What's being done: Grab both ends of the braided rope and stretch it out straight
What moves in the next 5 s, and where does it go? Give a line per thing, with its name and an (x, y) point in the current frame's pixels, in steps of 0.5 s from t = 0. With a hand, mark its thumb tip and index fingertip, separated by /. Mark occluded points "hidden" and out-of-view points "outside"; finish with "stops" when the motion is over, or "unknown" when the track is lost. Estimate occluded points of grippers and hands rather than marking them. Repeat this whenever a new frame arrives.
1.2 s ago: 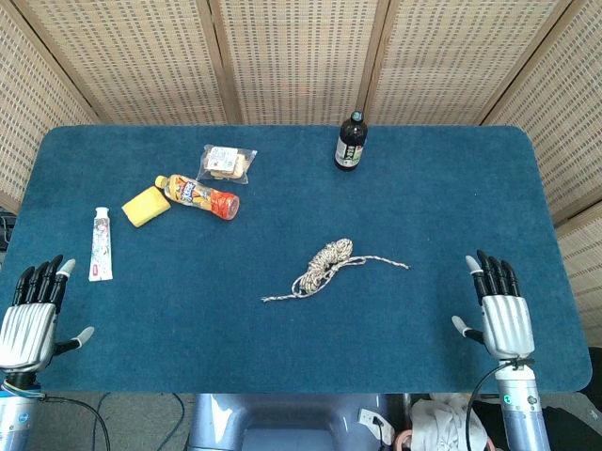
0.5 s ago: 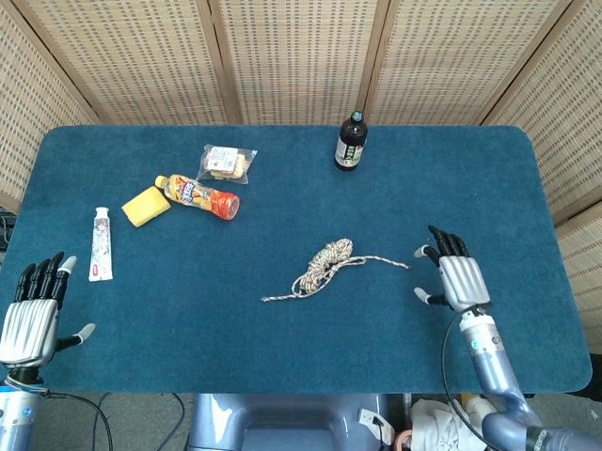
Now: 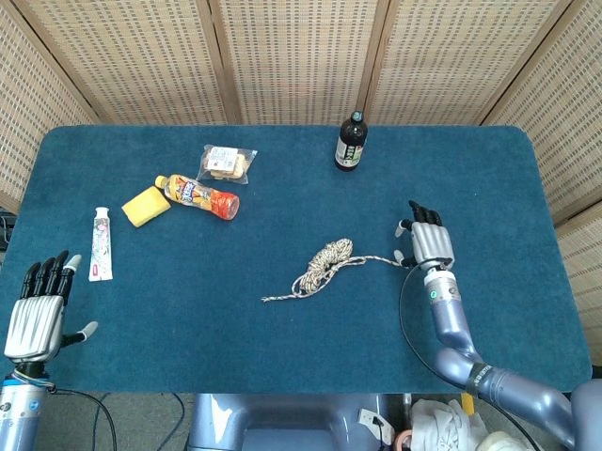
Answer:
left robot hand: (96, 323)/(79, 256) (98, 324)/(82, 256) (99, 324)/(84, 257) (100, 324)/(85, 257) (100, 324)/(86, 257) (115, 322)/(107, 256) (147, 319)/(148, 261) (229, 313)/(239, 285) (264, 308)/(273, 285) (273, 304)/(279, 288) (273, 301)/(278, 292)
right robot hand: (396, 252)/(397, 235) (393, 268)/(394, 255) (399, 271)/(400, 260) (399, 270)/(401, 262) (399, 270)/(400, 264) (398, 269)/(399, 264) (397, 268)/(398, 263) (397, 267)/(399, 262) (398, 265)/(400, 260) (400, 264)/(402, 259) (402, 264)/(404, 259)

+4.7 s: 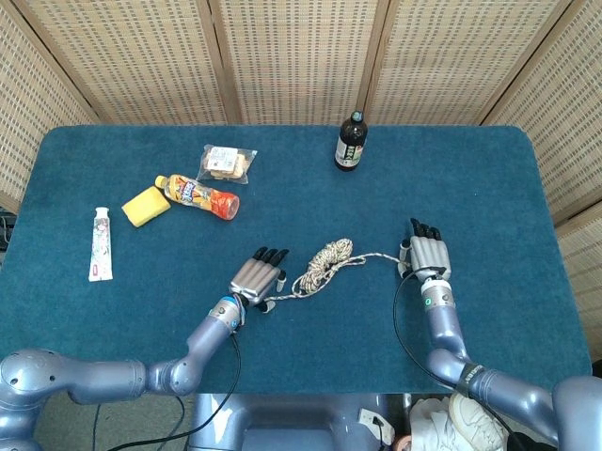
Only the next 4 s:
braided rope bundle: (328, 265) (329, 265) (329, 265) (323, 257) (314, 249) (306, 253) (300, 247) (302, 253) (303, 255)
left robot hand: (274, 303)/(279, 290) (273, 299)/(277, 292) (272, 297)/(274, 293) (251, 280)/(253, 275) (199, 256)/(201, 252) (158, 247)/(159, 242) (147, 249)/(149, 243) (146, 258)/(144, 208) (95, 275)/(74, 210)
right robot hand: (401, 264)/(403, 259) (403, 264)/(405, 259) (404, 264)/(406, 258) (407, 259)/(409, 254) (416, 254)/(418, 249) (428, 253)/(430, 247) (430, 254)/(432, 249) (422, 263)/(432, 216) (431, 279)/(436, 219)

